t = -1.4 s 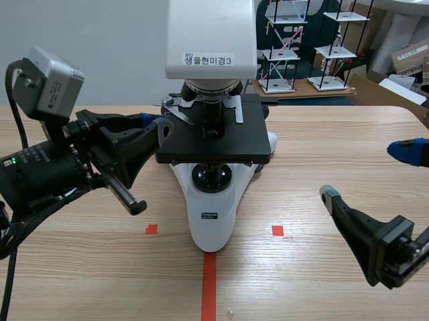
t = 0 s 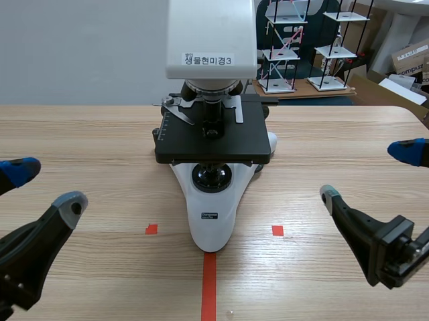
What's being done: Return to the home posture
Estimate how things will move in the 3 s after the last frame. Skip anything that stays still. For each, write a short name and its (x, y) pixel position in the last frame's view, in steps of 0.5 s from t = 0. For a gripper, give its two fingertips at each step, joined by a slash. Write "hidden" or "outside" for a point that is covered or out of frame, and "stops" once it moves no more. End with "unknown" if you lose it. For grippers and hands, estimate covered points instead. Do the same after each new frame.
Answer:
left gripper: (81, 196)/(39, 164) (63, 215)/(11, 167) (57, 222)/(0, 166) (60, 221)/(0, 163) stops

